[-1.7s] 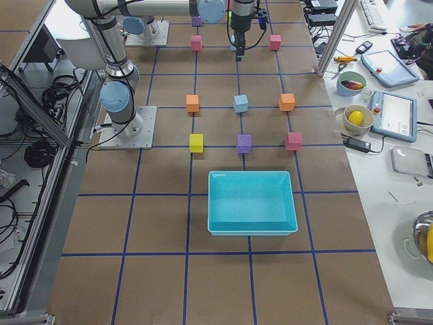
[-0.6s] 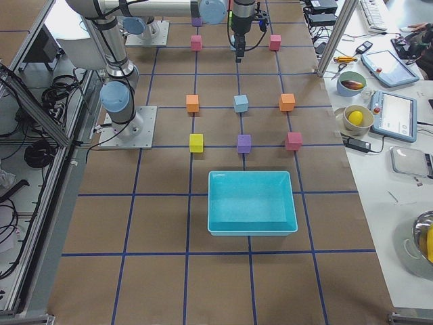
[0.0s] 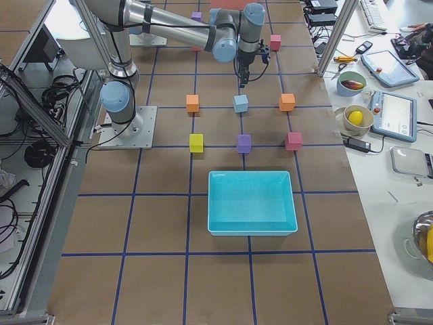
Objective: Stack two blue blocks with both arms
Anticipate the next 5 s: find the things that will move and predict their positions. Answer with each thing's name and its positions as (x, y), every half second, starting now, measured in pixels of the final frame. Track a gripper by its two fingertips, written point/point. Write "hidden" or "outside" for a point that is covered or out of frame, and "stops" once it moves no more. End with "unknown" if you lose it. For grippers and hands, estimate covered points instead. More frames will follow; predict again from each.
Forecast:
light blue block: (241, 104) (241, 104) (241, 103) (242, 103) (244, 102) (255, 89) (266, 75) (270, 70) (269, 71) stops
robot's right gripper: (240, 74)/(242, 87) (242, 89)/(243, 102) (240, 94)/(241, 107) (238, 96)/(240, 108) (241, 97)/(243, 104) (257, 77)/(258, 84) (268, 66)/(268, 73) (269, 64)/(269, 70) (267, 66)/(267, 72) (264, 66)/(264, 75) (266, 60)/(266, 72)

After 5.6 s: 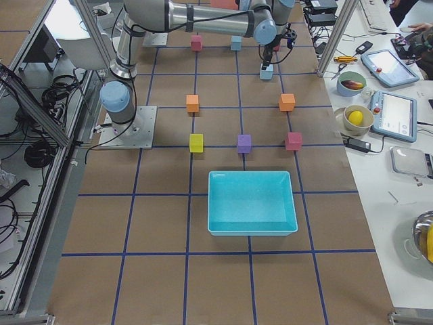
light blue block: (236, 43) (236, 43) (237, 43) (240, 44) (253, 48) (266, 53) (270, 56) (269, 58) (269, 60) (269, 62) (269, 64)
robot's left gripper: (239, 18)/(239, 28) (238, 31)/(238, 40) (234, 39)/(234, 47) (239, 38)/(239, 44) (255, 34)/(256, 40) (268, 47)/(268, 53) (269, 54)/(269, 61) (268, 58)/(268, 64) (268, 57)/(267, 64) (267, 59)/(268, 65) (267, 63)/(268, 69)
robot's right gripper: (265, 57)/(263, 70) (240, 53)/(239, 66) (235, 50)/(233, 63) stops

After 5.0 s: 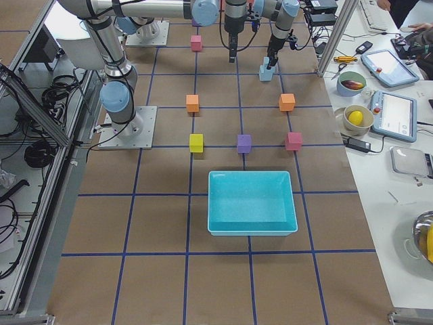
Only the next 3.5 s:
robot's left gripper: (267, 63)/(268, 69) (265, 62)/(266, 70) (265, 55)/(267, 65) (260, 35)/(262, 45) (248, 11)/(248, 20) (228, 2)/(228, 11) (221, 0)/(221, 9) outside

